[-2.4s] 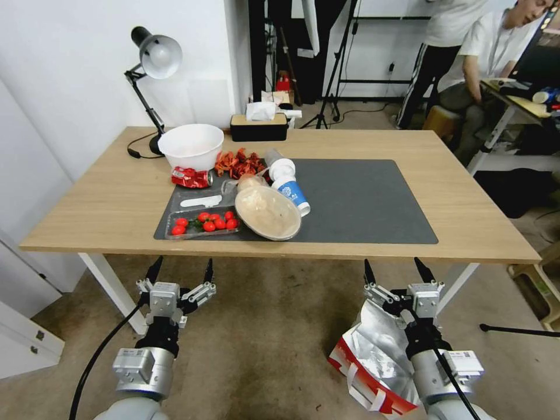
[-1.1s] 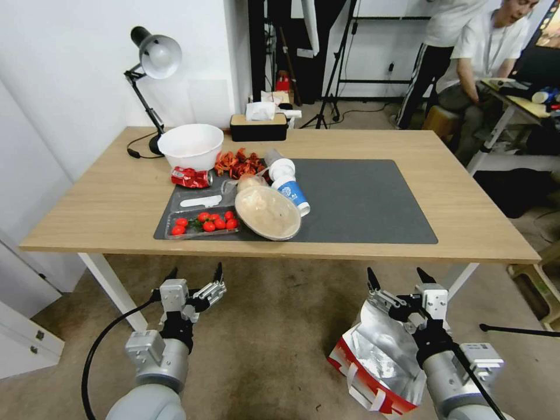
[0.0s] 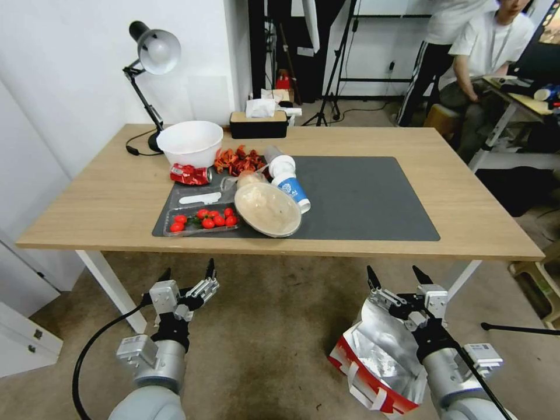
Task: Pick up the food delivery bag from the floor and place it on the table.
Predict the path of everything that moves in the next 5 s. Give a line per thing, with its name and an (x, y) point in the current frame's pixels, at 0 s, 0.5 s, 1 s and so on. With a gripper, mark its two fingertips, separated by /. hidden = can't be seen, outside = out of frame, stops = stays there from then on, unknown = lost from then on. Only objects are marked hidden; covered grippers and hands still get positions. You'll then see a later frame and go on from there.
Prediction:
red and white delivery bag: (379, 358) (381, 357) (383, 355) (385, 354) (388, 353) (390, 351) (393, 349) (396, 347) (399, 344) (401, 342) (404, 339)
robot's left gripper: (172, 268)/(213, 259) (171, 268)/(212, 260) (166, 269)/(208, 261) (168, 272)/(210, 264) (170, 271)/(212, 265) (169, 272)/(211, 267) stops
robot's right gripper: (413, 267)/(369, 267) (411, 265)/(368, 266) (407, 265)/(364, 268) (405, 266)/(363, 269) (408, 266)/(365, 269) (406, 270)/(364, 273) (404, 271)/(363, 275) (404, 272)/(363, 276) stops

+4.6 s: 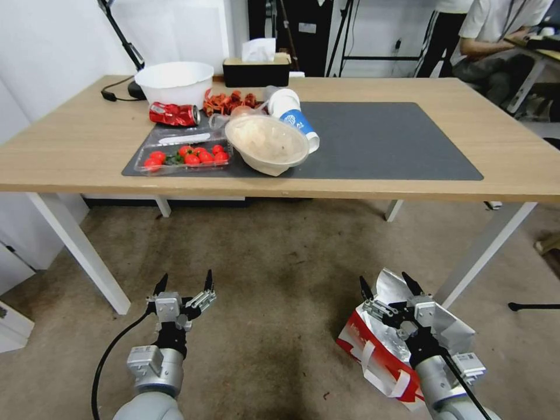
red and white delivery bag: (402, 341) (405, 339) (409, 336) (413, 333) (417, 330) (421, 327) (424, 324) stops
robot's left gripper: (169, 274)/(211, 270) (169, 275)/(211, 271) (176, 275)/(218, 273) (184, 275)/(225, 275) (184, 276)/(224, 276) (184, 277)/(224, 276) (183, 276)/(224, 276) (182, 276)/(223, 276) (180, 277)/(220, 276) stops
robot's right gripper: (403, 274)/(362, 278) (404, 276)/(364, 281) (405, 279)/(364, 283) (403, 280)/(363, 285) (405, 280)/(365, 285) (406, 282)/(365, 287) (406, 282)/(366, 287) (406, 283)/(366, 288) (406, 281)/(366, 287) (431, 258)/(393, 271) (473, 256)/(447, 278)

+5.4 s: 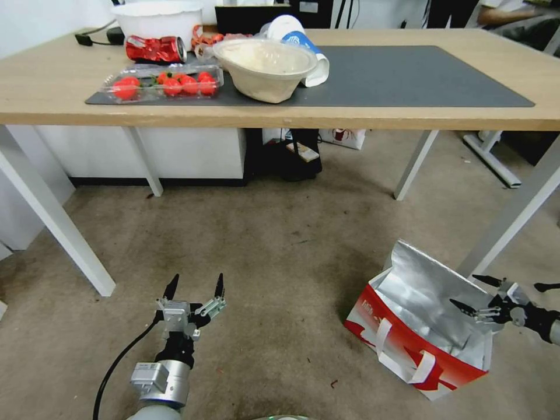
red and white delivery bag: (426, 322) (428, 321) (428, 322) (424, 322) (407, 325) (389, 329) (367, 329) (347, 330) (338, 334) (337, 341) (336, 345)
robot's left gripper: (180, 275)/(222, 274) (180, 276)/(222, 275) (178, 275)/(220, 274) (176, 275)/(218, 273) (174, 274)/(216, 271) (172, 272)/(214, 270) (165, 271)/(208, 267) (161, 268)/(204, 263) (162, 268)/(205, 263) (161, 267)/(205, 262) (159, 265)/(203, 259)
robot's right gripper: (473, 277)/(452, 300) (475, 284)/(454, 308) (466, 293)/(454, 307) (461, 294)/(461, 295) (454, 286)/(453, 286) (418, 272)/(418, 273) (391, 243)/(391, 244) (374, 232)/(374, 232) (363, 237)/(363, 237) (361, 245)/(361, 245) (360, 254)/(360, 254)

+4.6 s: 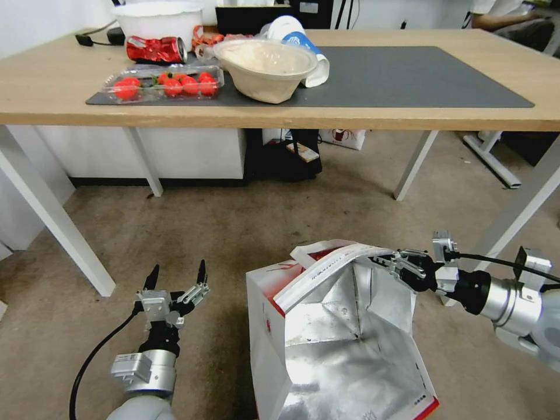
robot's right gripper: (361, 248)/(361, 248) (360, 254)/(360, 254) (359, 257)/(359, 257) (360, 257)/(359, 257) (360, 256)/(360, 256) (361, 258)/(361, 258) (361, 259)/(361, 259) stops

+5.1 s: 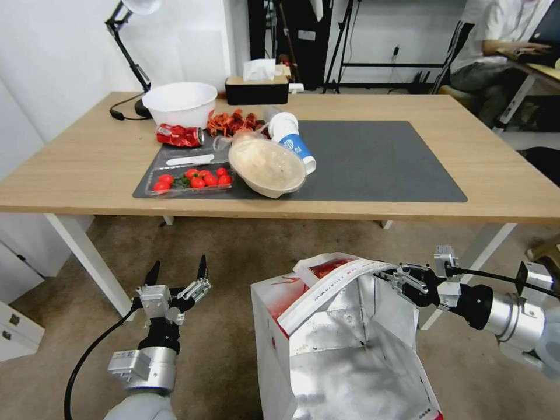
red and white delivery bag: (340, 350) (341, 349) (341, 349) (342, 350) (342, 350) (342, 351) (341, 352) (343, 352) (347, 353) (348, 356) (366, 336)
robot's right gripper: (362, 263)/(362, 263) (363, 263)/(363, 263) (363, 262)/(363, 262) (363, 263)/(363, 263) (363, 265)/(363, 265) (363, 265)/(363, 265) (363, 266)/(363, 266) (364, 267)/(363, 267) (368, 267)/(368, 268) (369, 272)/(368, 273) (379, 266)/(379, 266)

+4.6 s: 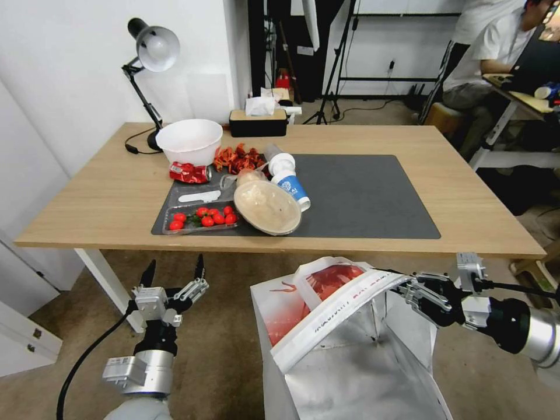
red and white delivery bag: (348, 357) (371, 331) (393, 305) (405, 257) (417, 207) (427, 179) (431, 174) (438, 169) (444, 165) (431, 162) (418, 159)
robot's right gripper: (369, 273)/(369, 273) (386, 254)/(386, 255) (420, 206)/(420, 206) (466, 133)/(466, 133) (479, 108)/(479, 108) (497, 93)/(497, 93) (507, 90)/(507, 90) (504, 107)/(504, 107) (518, 99)/(517, 99) (510, 100)/(510, 100) (464, 100)/(464, 100)

